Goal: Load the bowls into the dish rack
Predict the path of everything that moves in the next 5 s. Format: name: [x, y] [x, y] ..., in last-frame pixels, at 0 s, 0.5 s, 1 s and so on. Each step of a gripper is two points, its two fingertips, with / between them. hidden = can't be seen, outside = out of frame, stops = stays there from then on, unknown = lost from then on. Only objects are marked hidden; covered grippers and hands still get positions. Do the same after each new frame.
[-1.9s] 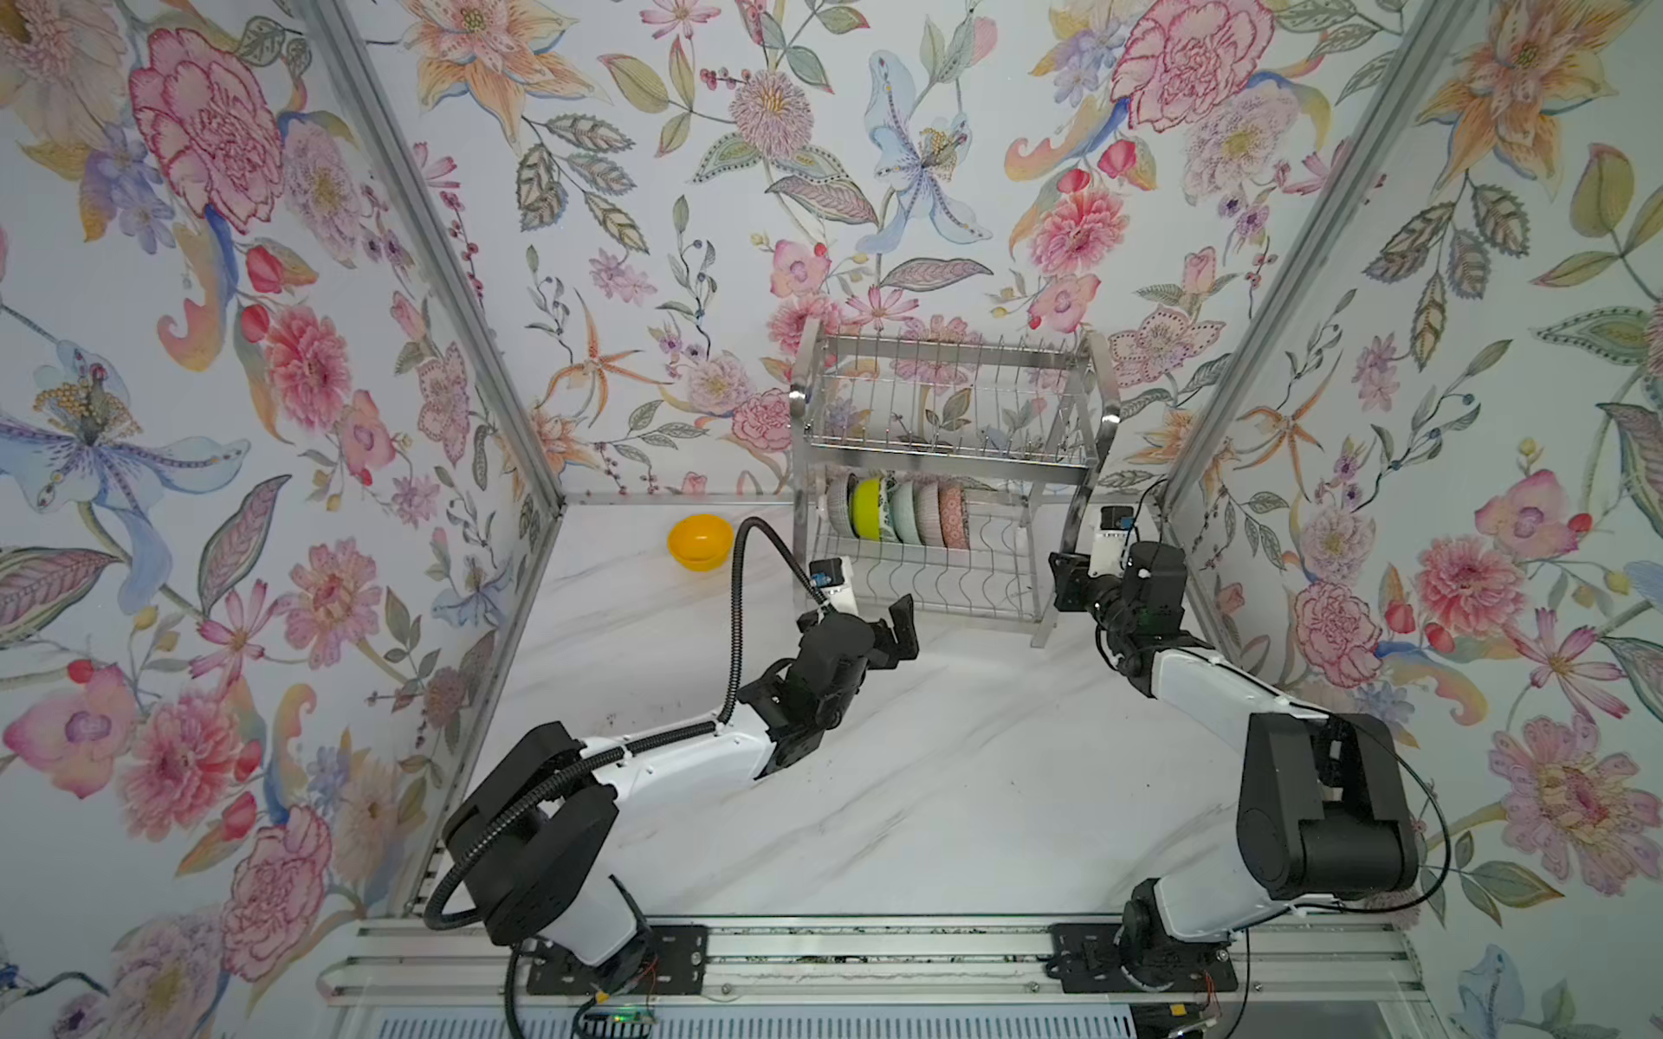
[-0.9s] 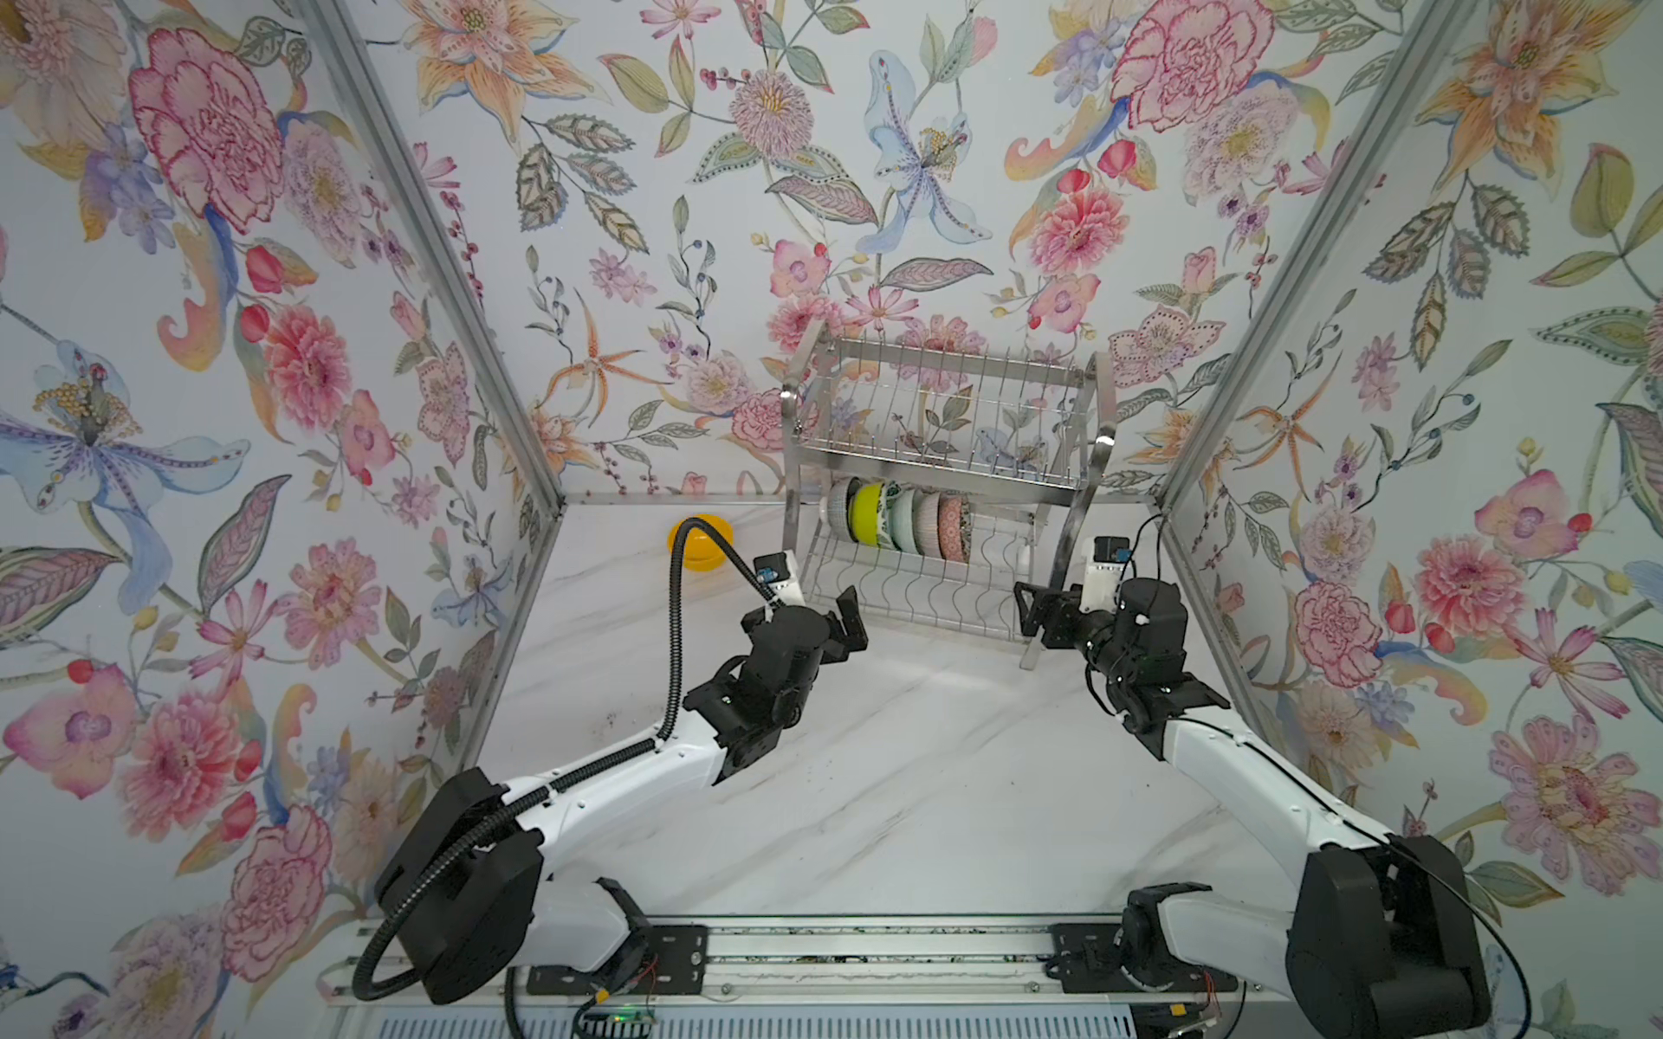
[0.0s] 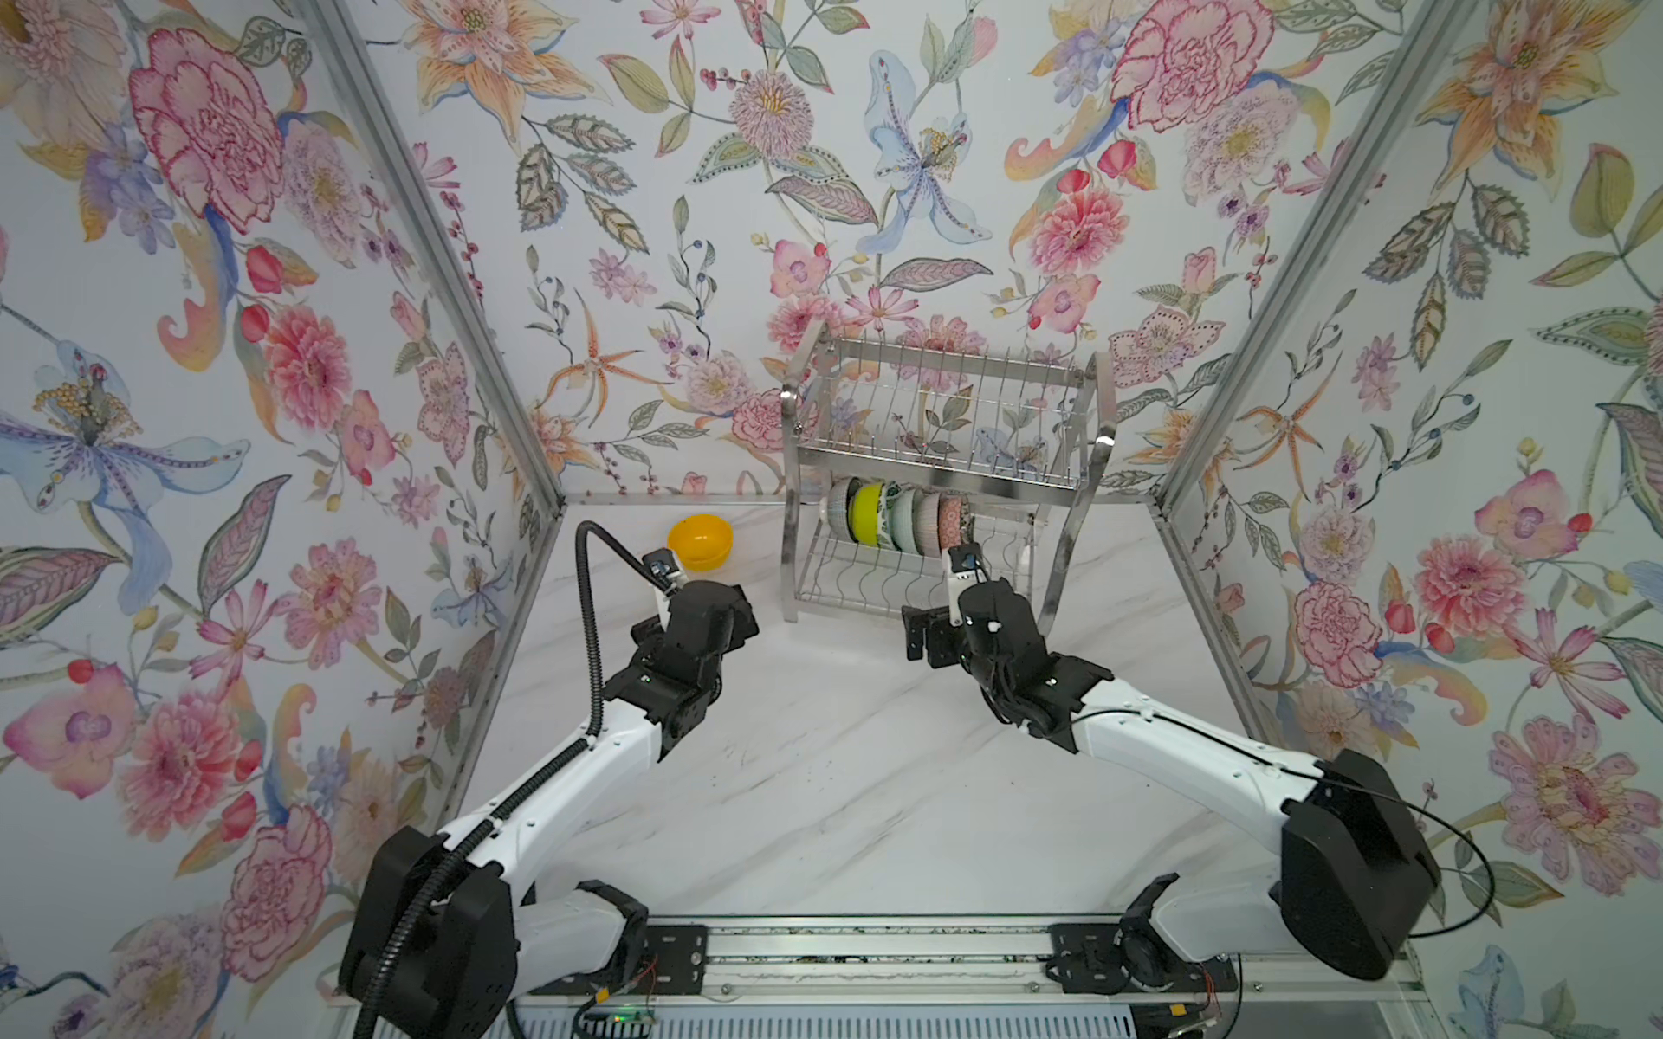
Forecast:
yellow-orange bowl: [699, 540] [699, 540] [699, 540] [706, 543] [695, 570] [776, 603] [836, 612] [856, 613] [859, 610] [884, 609] [986, 625]
robot's left gripper: [664, 617]/[730, 592] [637, 596]/[686, 561] [661, 565]/[689, 536] [683, 561]/[690, 553] [669, 594]/[673, 590] [742, 608]/[749, 607] [796, 606]/[802, 605] [817, 605]/[824, 605] [827, 606]/[834, 605] [828, 605]/[854, 604] [851, 620]/[920, 631]
robot's right gripper: [904, 610]/[968, 597] [809, 583]/[869, 565] [812, 598]/[871, 579] [825, 593]/[884, 577] [845, 564]/[904, 573] [879, 561]/[905, 615] [883, 573]/[882, 628] [889, 566]/[882, 607] [874, 567]/[869, 585] [884, 564]/[882, 569] [959, 581]/[958, 586]

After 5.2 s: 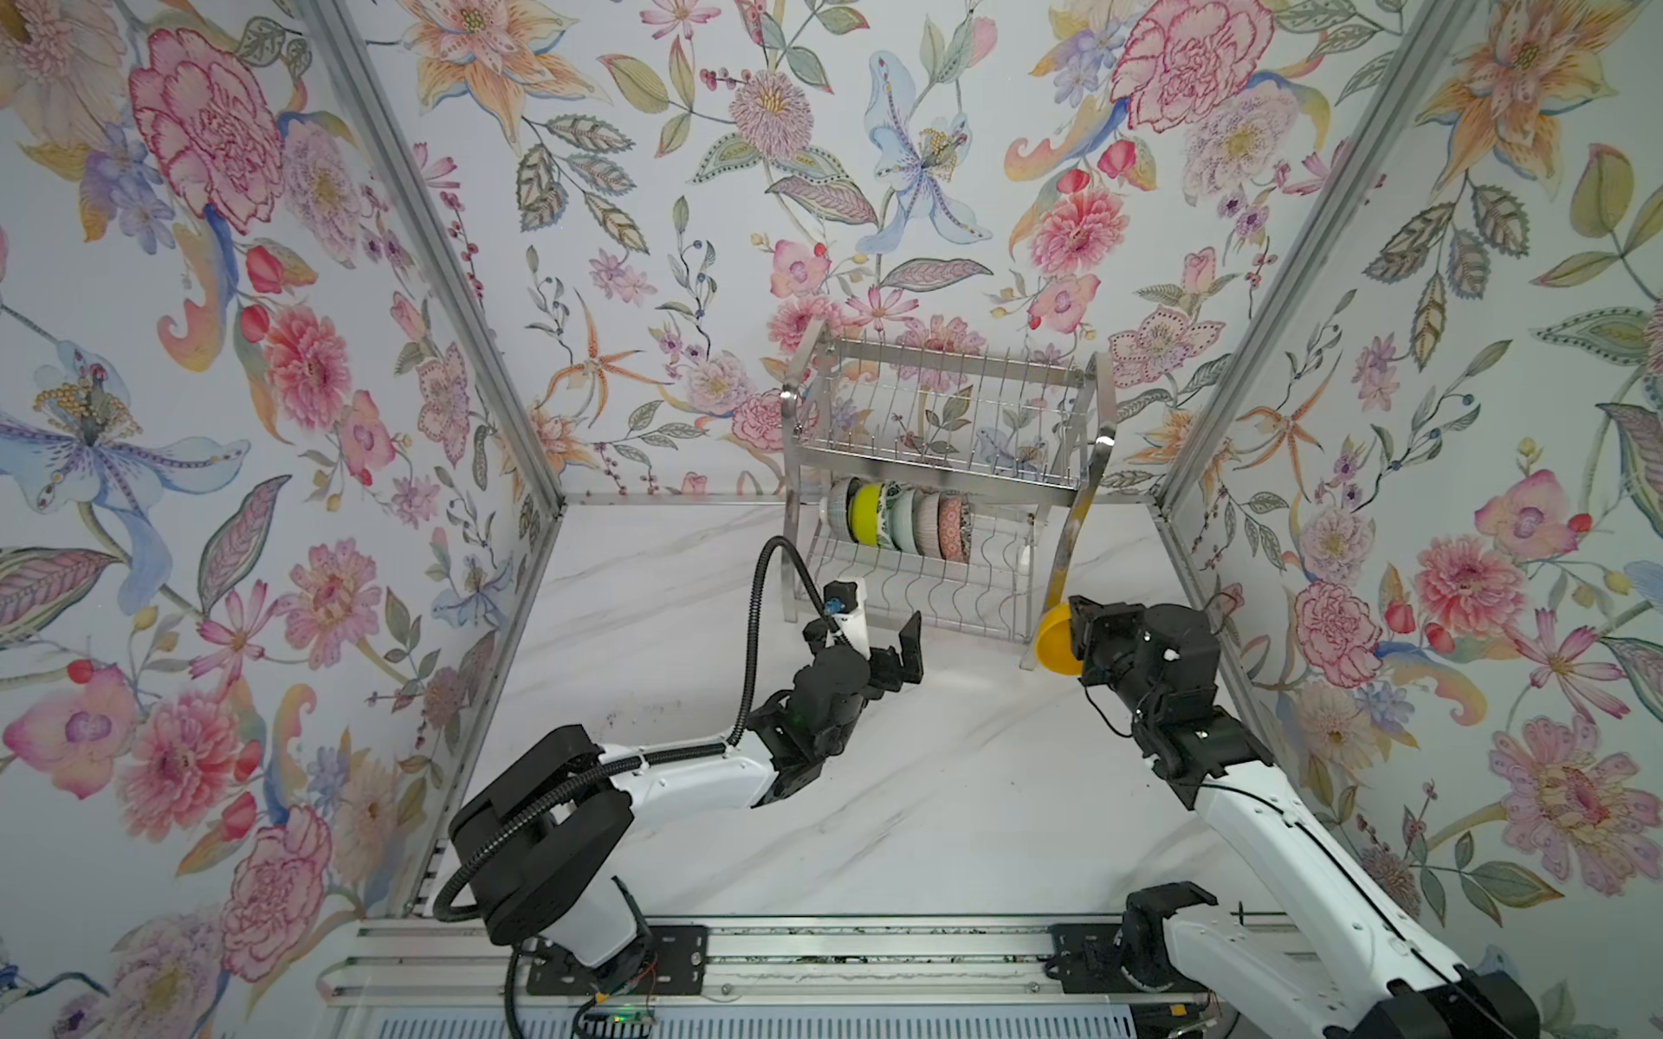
yellow-orange bowl: [1065, 639] [1154, 631] [1138, 538] [1078, 509] [1042, 512] [1011, 519] [993, 522] stops
robot's left gripper: [853, 610]/[921, 617] [890, 594]/[954, 596] [907, 572]/[964, 564] [923, 572]/[977, 560] [917, 573]/[971, 561] [909, 577]/[962, 565] [902, 583]/[956, 570] [898, 582]/[952, 569] [896, 584]/[949, 571] [892, 591]/[945, 579] [884, 597]/[937, 584]
robot's right gripper: [1070, 598]/[1070, 602] [1144, 593]/[1145, 597] [1125, 517]/[1126, 520] [1074, 490]/[1074, 491] [1044, 490]/[1044, 491] [1012, 502]/[1012, 504] [990, 509]/[990, 510] [986, 513]/[986, 515] [994, 517]/[994, 518] [994, 520]/[994, 527] [1022, 504]/[1023, 521]

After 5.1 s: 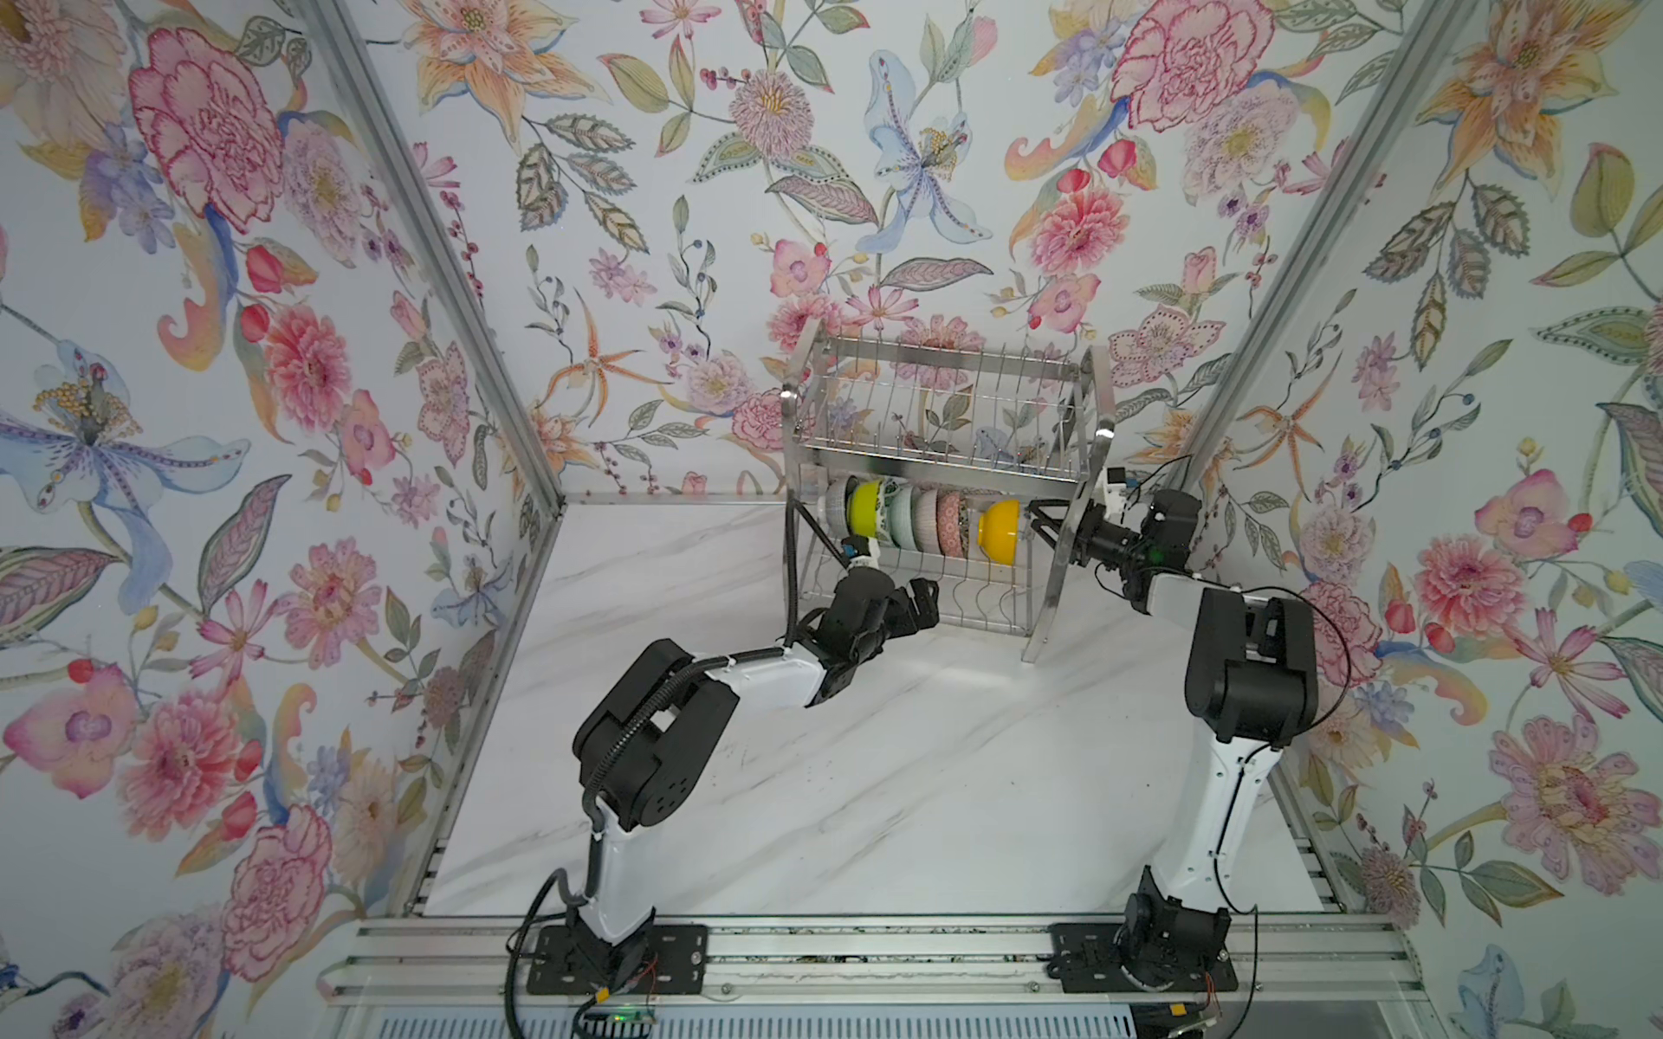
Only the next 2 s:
robot's left gripper: [882, 598]/[935, 585] [826, 592]/[889, 593] [599, 604]/[667, 579] [537, 664]/[598, 635] [564, 655]/[629, 632]
robot's right gripper: [1030, 505]/[1032, 522] [1094, 522]/[1109, 553] [1130, 590]/[1182, 625] [1102, 631]/[1167, 652] [1108, 633]/[1175, 655]

